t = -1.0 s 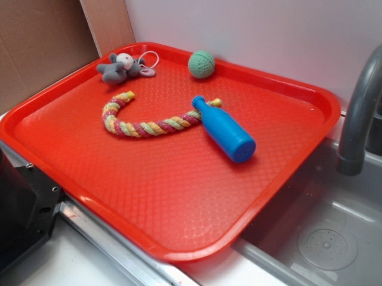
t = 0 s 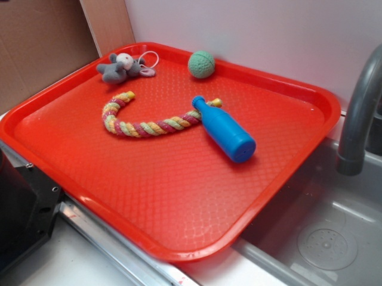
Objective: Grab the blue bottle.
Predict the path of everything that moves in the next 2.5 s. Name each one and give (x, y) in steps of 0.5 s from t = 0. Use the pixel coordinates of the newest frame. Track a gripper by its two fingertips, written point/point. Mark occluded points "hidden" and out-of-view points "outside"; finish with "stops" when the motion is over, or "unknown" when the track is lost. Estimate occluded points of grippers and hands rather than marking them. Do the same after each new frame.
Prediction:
blue bottle: (226, 131) (226, 131) (226, 131) (225, 131) (220, 130) (213, 104)
robot's right gripper: outside (104, 36)/(162, 9) (178, 94)/(225, 67) (198, 141)/(240, 119) (207, 146)/(241, 129) (195, 105)/(238, 97)

